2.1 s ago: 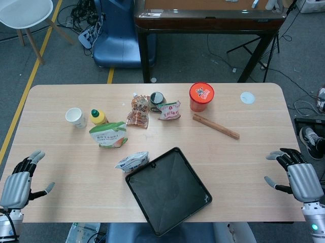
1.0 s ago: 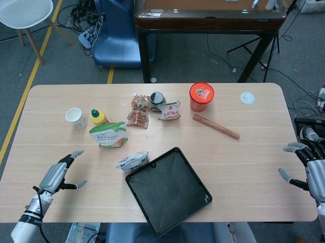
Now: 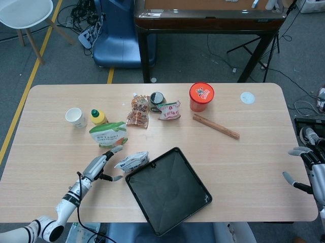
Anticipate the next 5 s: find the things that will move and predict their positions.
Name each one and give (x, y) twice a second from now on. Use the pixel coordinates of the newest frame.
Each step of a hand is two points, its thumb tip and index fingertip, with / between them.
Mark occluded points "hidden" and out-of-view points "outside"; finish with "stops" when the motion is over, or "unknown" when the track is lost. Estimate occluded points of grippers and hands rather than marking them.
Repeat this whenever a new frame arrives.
white printed pouch: (134, 161) (134, 161) (133, 161) (132, 160) (130, 157) (139, 161) (143, 168) (138, 169) (133, 168) (130, 168) (126, 166)
left robot hand: (122, 177)/(122, 147) (128, 176)/(130, 148) (133, 174)/(136, 149) (133, 168)/(137, 152) (130, 163)/(136, 148) (133, 165)/(143, 152) (138, 170)/(148, 160) (136, 171)/(145, 165) (132, 171)/(140, 165) (129, 170)/(137, 165) (126, 168)/(134, 163)
right robot hand: (283, 173)/(288, 152) (286, 173)/(291, 153) (288, 174)/(294, 154) (288, 173)/(294, 153) (287, 173)/(293, 153) (286, 174)/(292, 154) (287, 175)/(293, 155) (288, 176)/(294, 156) stops

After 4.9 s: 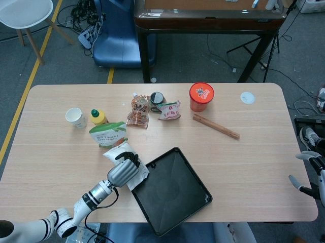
white printed pouch: (126, 166) (125, 167) (132, 165) (131, 156) (129, 156) (131, 158) (133, 160) (134, 162) stops
left robot hand: (126, 168)/(135, 162) (125, 169)/(134, 164) (129, 168)/(137, 158) (127, 162)/(133, 149) (127, 164)/(130, 149) (130, 167)/(133, 150) (133, 169)/(134, 151) (133, 173)/(136, 151) (132, 174)/(136, 150) (129, 175)/(135, 148) (126, 172)/(131, 140)

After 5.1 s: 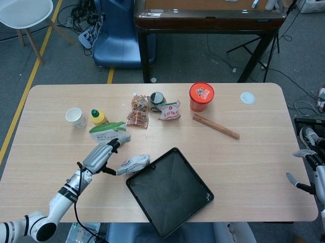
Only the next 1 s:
left robot hand: (125, 171)/(131, 139) (92, 161)/(89, 125) (53, 172)/(43, 137)
right robot hand: (286, 173)/(292, 154) (282, 172)/(286, 153) (270, 173)/(271, 153)

